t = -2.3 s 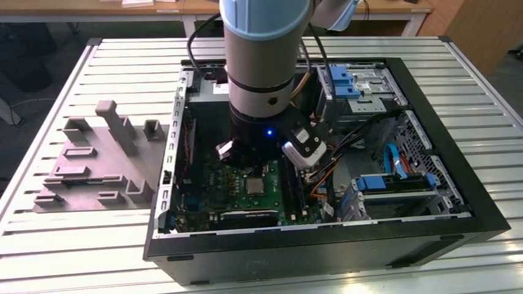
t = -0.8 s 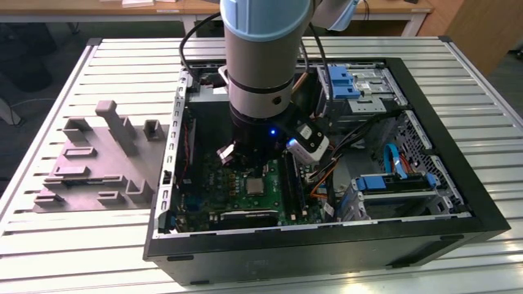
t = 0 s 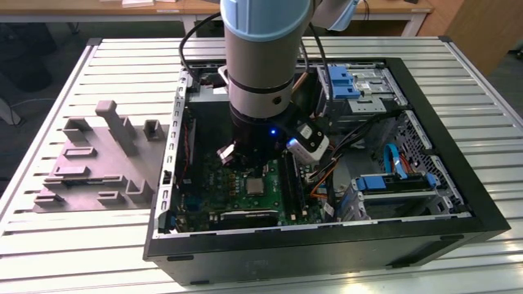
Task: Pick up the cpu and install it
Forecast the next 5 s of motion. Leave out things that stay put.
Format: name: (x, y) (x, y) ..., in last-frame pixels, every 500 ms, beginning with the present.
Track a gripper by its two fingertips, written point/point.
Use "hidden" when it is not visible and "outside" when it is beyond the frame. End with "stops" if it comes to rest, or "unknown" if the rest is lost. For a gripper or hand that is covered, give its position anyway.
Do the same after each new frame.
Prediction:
gripper: (261, 176)/(261, 177) (261, 177)/(260, 177) (262, 176)/(261, 176) (263, 174)/(263, 174) (264, 171)/(263, 171) (263, 163)/(263, 163) (263, 163)/(262, 163) (264, 163)/(264, 163) (267, 161)/(267, 162) stops

